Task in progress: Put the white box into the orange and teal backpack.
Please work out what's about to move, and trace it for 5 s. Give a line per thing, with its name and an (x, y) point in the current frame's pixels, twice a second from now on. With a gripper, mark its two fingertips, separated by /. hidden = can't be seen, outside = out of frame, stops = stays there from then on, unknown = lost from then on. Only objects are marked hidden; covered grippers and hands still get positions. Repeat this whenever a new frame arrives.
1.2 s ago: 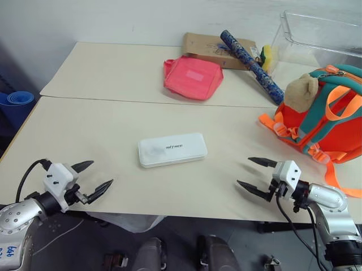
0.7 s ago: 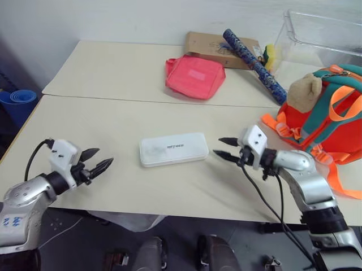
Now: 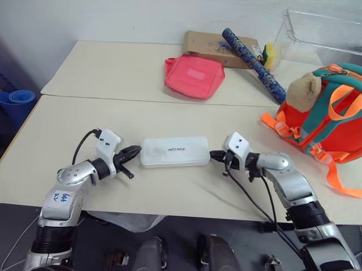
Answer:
white plastic box: (175, 152) (190, 161) (204, 169) (202, 168) (199, 159) (199, 153) (200, 167) (181, 159) (168, 135) (185, 105) (231, 110)
orange and teal backpack: (328, 115) (331, 117) (334, 119) (334, 119) (334, 119) (333, 118) (330, 115) (319, 113) (297, 122) (280, 139) (277, 140)
beige plush zipper charm: (304, 93) (308, 94) (312, 96) (310, 96) (312, 97) (311, 96) (305, 91) (286, 90) (254, 106) (240, 131) (240, 138)
left gripper: (141, 147)/(141, 148) (146, 156)/(147, 156) (149, 167)/(150, 165) (173, 165)/(182, 156) (181, 161)/(188, 154) (182, 157)/(185, 158) (182, 166)/(185, 173) (166, 159)/(169, 165) (154, 140)/(158, 143) (167, 115)/(171, 118) (212, 112)/(213, 121)
right gripper: (210, 152)/(209, 154) (231, 163)/(231, 164) (254, 172)/(253, 174) (238, 168)/(238, 170) (253, 171)/(248, 177) (298, 170)/(281, 181) (336, 135)/(311, 143) (286, 115)/(269, 120) (250, 132)/(241, 137) (252, 165)/(248, 171) (251, 169)/(247, 175)

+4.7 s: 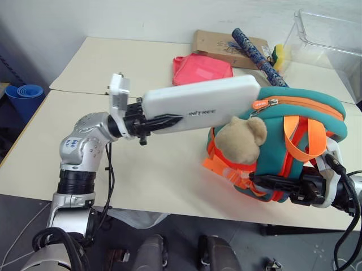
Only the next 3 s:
white plastic box: (201, 104) (251, 114) hidden hidden hidden hidden hidden
orange and teal backpack: (276, 142) (278, 140) (274, 138) (266, 134) (266, 132) (262, 130) (266, 132)
beige plush zipper charm: (240, 140) (239, 137) (235, 138) (236, 140) (239, 135) (191, 112) (191, 140)
left gripper: (180, 110)/(184, 117) (233, 114)/(233, 123) (251, 112)/(250, 132) (203, 115)/(201, 143) (228, 119)/(229, 146) (186, 106)/(186, 117) (181, 135)/(186, 144)
right gripper: (252, 171)/(249, 177) (250, 168)/(246, 174) (246, 164)/(243, 170) (247, 157)/(244, 162) (244, 155)/(240, 159) (247, 148)/(244, 152) (251, 150)/(247, 154)

